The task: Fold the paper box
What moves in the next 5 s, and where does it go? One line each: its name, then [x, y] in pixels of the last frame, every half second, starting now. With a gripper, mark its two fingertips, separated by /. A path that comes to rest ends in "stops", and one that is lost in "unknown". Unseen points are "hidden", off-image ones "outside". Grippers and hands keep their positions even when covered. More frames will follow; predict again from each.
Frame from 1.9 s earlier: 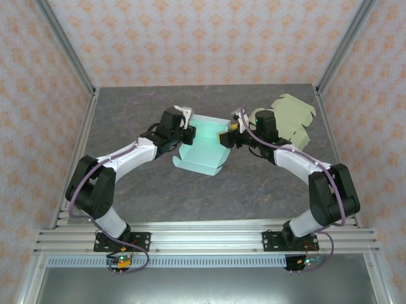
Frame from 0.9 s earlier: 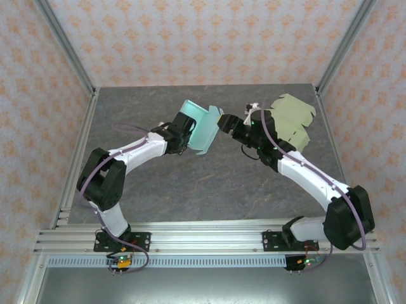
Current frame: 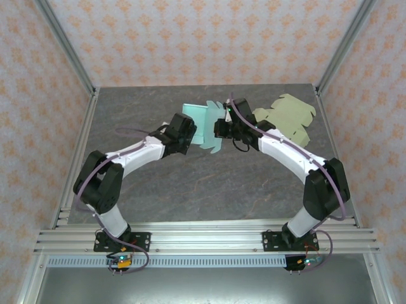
mint green paper box: [203, 125] [215, 132] [215, 147] [216, 150] [223, 143] [229, 135] [230, 134] [228, 134] [226, 135] [225, 137] [224, 140]
robot's left gripper: [186, 144]/[192, 129] [172, 125]/[190, 115] [187, 138]/[201, 141] [193, 143]/[199, 144] [195, 133]/[199, 132] [190, 126]/[204, 122] [195, 115]/[210, 112] [193, 122]/[209, 119] [192, 124]/[208, 121] [174, 110]/[192, 107] [176, 126]/[193, 123]
robot's right gripper: [216, 128]/[217, 128] [233, 127]/[233, 126] [230, 142]/[230, 141] [232, 141]/[232, 141] [229, 135]/[236, 126] [244, 119]/[259, 113] [257, 126]/[270, 129] [248, 135]/[257, 139] [244, 135]/[245, 136] [238, 126]/[238, 126] [244, 123]/[244, 123]

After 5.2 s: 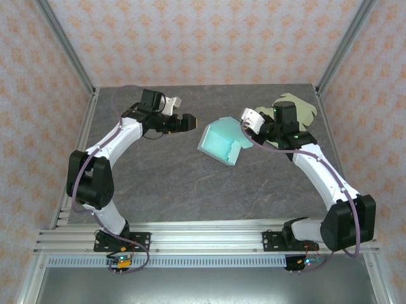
mint green paper box: [224, 141] [221, 144] [219, 146] [220, 134] [221, 124] [223, 118] [222, 114] [221, 112] [220, 113] [218, 113] [216, 113]
robot's left gripper: [181, 128]/[196, 125] [191, 138]/[203, 137] [200, 142]/[204, 142] [199, 135]/[204, 134] [198, 125]/[203, 122] [200, 125]/[204, 122] [200, 122]/[204, 119] [200, 121]/[204, 118] [198, 122]/[203, 119] [197, 123]/[203, 119] [195, 124]/[200, 120]
robot's right gripper: [243, 126]/[243, 126] [240, 129]/[240, 129] [238, 131]/[238, 131] [245, 116]/[256, 109] [249, 127]/[257, 129] [237, 121]/[242, 124] [235, 120]/[240, 123] [231, 123]/[233, 124] [224, 126]/[228, 127] [223, 124]/[229, 125] [226, 131]/[234, 130]

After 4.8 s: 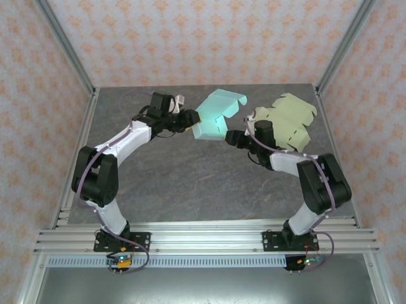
mint green paper box: [216, 113] [216, 113] [216, 112] [216, 110] [218, 110] [222, 114] [223, 114] [219, 96] [218, 90] stops
robot's left gripper: [195, 124]/[200, 120] [194, 123]/[200, 120] [195, 123]/[201, 119] [196, 122]/[201, 119] [199, 124]/[204, 121] [201, 124]/[206, 122] [201, 122]/[207, 121] [200, 112]/[203, 107] [202, 107]/[205, 101] stops
robot's right gripper: [226, 134]/[234, 134] [224, 126]/[231, 123] [225, 124]/[229, 123] [222, 126]/[226, 125] [222, 127]/[227, 126] [224, 125]/[229, 124] [235, 118]/[243, 119] [246, 106]/[245, 118] [241, 90]/[233, 103] [236, 86]/[230, 97] [232, 92]/[228, 99]

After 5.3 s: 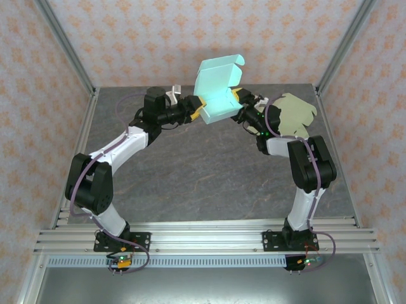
mint green paper box: [218, 89] [216, 88] [216, 91] [216, 112] [213, 129] [204, 135] [204, 134] [204, 133] [200, 134] stops
robot's left gripper: [202, 109]/[205, 104] [202, 110]/[205, 104] [201, 113]/[204, 107] [198, 121]/[202, 117] [192, 138]/[200, 135] [179, 140]/[191, 138] [174, 123]/[185, 123] [182, 126]/[187, 126] [180, 129]/[189, 128] [169, 123]/[183, 123] [175, 124]/[183, 124]
robot's right gripper: [232, 91]/[227, 102] [231, 91]/[227, 99] [229, 96]/[228, 103] [241, 105]/[241, 116] [241, 120]/[248, 125] [236, 123]/[244, 126] [222, 120]/[231, 120] [219, 124]/[223, 125] [216, 129]/[219, 129] [216, 127]/[222, 128] [215, 121]/[221, 122]

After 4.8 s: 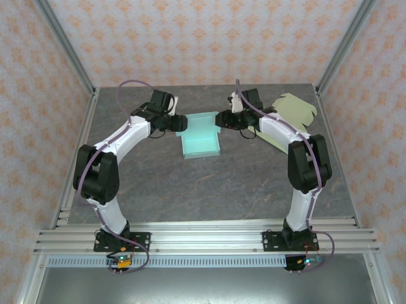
mint green paper box: [200, 134] [200, 134] [202, 134] [205, 139] [207, 149] [204, 149] [202, 150] [202, 151] [203, 152] stops
robot's left gripper: [174, 124]/[184, 124] [178, 125]/[182, 125] [182, 126]/[184, 126] [187, 140]/[188, 139] [189, 145]/[189, 145] [183, 144]/[183, 144] [175, 146]/[187, 147] [164, 131]/[184, 132] [172, 134]/[189, 133] [174, 154]/[190, 155] [179, 154]/[191, 152]
robot's right gripper: [215, 122]/[222, 123] [215, 124]/[219, 125] [213, 128]/[216, 128] [216, 138]/[222, 139] [223, 137]/[234, 141] [226, 130]/[236, 147] [227, 126]/[235, 143] [226, 110]/[236, 124] [212, 138]/[225, 142] [218, 145]/[232, 148] [227, 142]/[240, 148]

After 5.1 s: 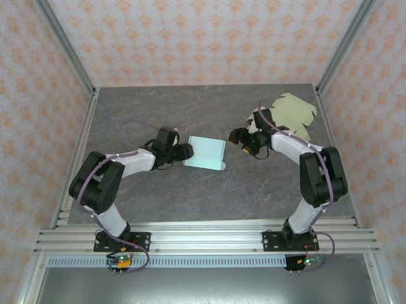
mint green paper box: [206, 153] [206, 148] [207, 144] [206, 141] [204, 137] [203, 136] [202, 135] [201, 133] [207, 140] [213, 147] [218, 153]
robot's left gripper: [181, 154]/[191, 152] [186, 150]/[190, 148] [188, 146]/[190, 145] [188, 145]/[189, 143] [186, 142]/[186, 142] [184, 141]/[185, 141] [184, 141]/[184, 140] [180, 143]/[184, 139] [174, 124]/[188, 130] [189, 144]/[202, 159] [202, 157]/[206, 165]
robot's right gripper: [230, 141]/[241, 148] [224, 140]/[233, 149] [220, 140]/[228, 150] [217, 136]/[224, 147] [217, 130]/[221, 141] [215, 129]/[220, 141] [215, 129]/[222, 143] [210, 127]/[214, 135] [217, 130]/[219, 141] [223, 138]/[227, 148] [224, 143]/[229, 155]

